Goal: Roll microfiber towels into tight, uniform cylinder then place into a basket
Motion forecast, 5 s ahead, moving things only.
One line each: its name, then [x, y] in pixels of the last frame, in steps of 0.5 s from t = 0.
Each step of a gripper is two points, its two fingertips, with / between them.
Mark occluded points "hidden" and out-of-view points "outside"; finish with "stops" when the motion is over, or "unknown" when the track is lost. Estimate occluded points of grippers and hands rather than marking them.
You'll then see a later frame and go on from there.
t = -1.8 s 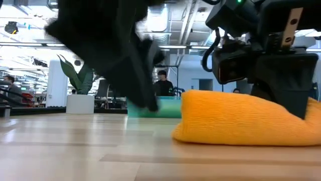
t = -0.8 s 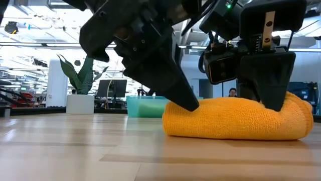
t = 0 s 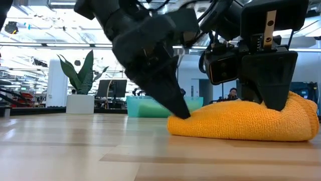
orange microfiber towel: [244, 119] [247, 121] [248, 121] [248, 116] [248, 117] [249, 121] [250, 126] stops
robot's left gripper: [186, 118]/[187, 118] [178, 138]/[179, 138] [178, 139]/[179, 139] [182, 137]/[183, 137] [182, 136]/[183, 137] [183, 136]/[184, 136] [186, 135]/[187, 135] [191, 129]/[195, 131] [195, 90]/[198, 89] [238, 86]/[246, 87] [244, 128]/[254, 128]
robot's right gripper: [281, 110]/[279, 115] [279, 112]/[275, 129] [286, 107]/[282, 131] [274, 72]/[267, 92] [259, 61]/[248, 70] [265, 111]/[263, 111] [280, 142]/[277, 142] [277, 142]/[275, 141] [277, 142]/[275, 141] [276, 141]/[274, 141] [270, 140]/[269, 139]

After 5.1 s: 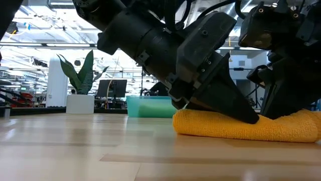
orange microfiber towel: [249, 125] [229, 122] [214, 120] stops
robot's left gripper: [242, 130]/[251, 130] [215, 139]/[221, 142] [198, 135]/[203, 140] [198, 137]/[204, 140] [199, 136]/[206, 139] [199, 136]/[207, 137] [199, 136]/[207, 138] [198, 139]/[206, 140] [199, 137]/[207, 140] [199, 133]/[208, 135] [165, 73]/[170, 73]
robot's right gripper: [266, 139]/[266, 139] [242, 133]/[242, 133] [228, 130]/[227, 129] [227, 118]/[225, 116] [241, 73]/[238, 74] [239, 91]/[239, 91] [241, 121]/[241, 121] [246, 130]/[246, 130] stops

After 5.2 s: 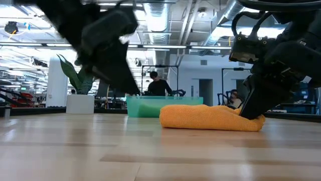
robot's left gripper: [136, 92]/[140, 92] [175, 57]/[178, 45] [165, 87]/[172, 78] [167, 102]/[175, 94] [175, 125]/[183, 118] [180, 127]/[185, 122] [182, 125]/[183, 124] [178, 128]/[179, 128] stops
robot's right gripper: [247, 131]/[247, 130] [246, 131]/[245, 130] [245, 130]/[245, 130] [245, 130]/[245, 130] [245, 130]/[245, 130] [244, 130]/[243, 130] [243, 130]/[241, 129] [265, 109]/[257, 112] [241, 57]/[240, 61] [224, 72]/[225, 77] [222, 84]/[217, 90]

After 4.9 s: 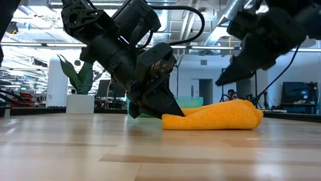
orange microfiber towel: [214, 117] [214, 118] [216, 118] [205, 109] [186, 90] [174, 66] [172, 68] [168, 83] [167, 94] [168, 104] [168, 104]
robot's left gripper: [177, 130]/[178, 129] [177, 130]/[178, 129] [177, 130]/[178, 129] [177, 124]/[177, 123] [162, 85]/[162, 83] [157, 68]/[158, 68] [157, 69]/[158, 69] [152, 79]/[152, 80] [149, 95]/[150, 96] [147, 96]/[148, 98] [152, 90]/[155, 93]
robot's right gripper: [220, 75]/[216, 82] [227, 109]/[221, 114] [236, 124]/[232, 130] [234, 121]/[233, 122] [202, 96]/[201, 98] [183, 67]/[183, 68] [181, 65]/[181, 65] [177, 86]/[177, 86] [175, 100]/[176, 100] [180, 105]/[180, 105] [182, 106]/[182, 106]

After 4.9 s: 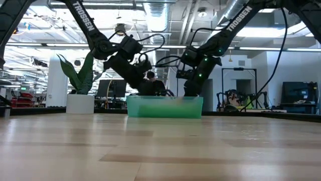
robot's left gripper: [149, 92]/[152, 95] [154, 88]/[157, 90] [152, 70]/[155, 71] [138, 55]/[140, 53] [115, 44]/[112, 38] [92, 40]/[84, 33] [92, 34]/[84, 29] [91, 25]/[83, 19] [92, 30]/[85, 24] [84, 25]/[77, 18] [84, 41]/[78, 36]
robot's right gripper: [181, 106]/[181, 105] [183, 107]/[184, 105] [193, 92]/[193, 92] [207, 63]/[205, 68] [228, 51]/[223, 58] [246, 55]/[241, 64] [250, 43]/[242, 53] [248, 47]/[243, 57] [249, 54]/[245, 63] stops

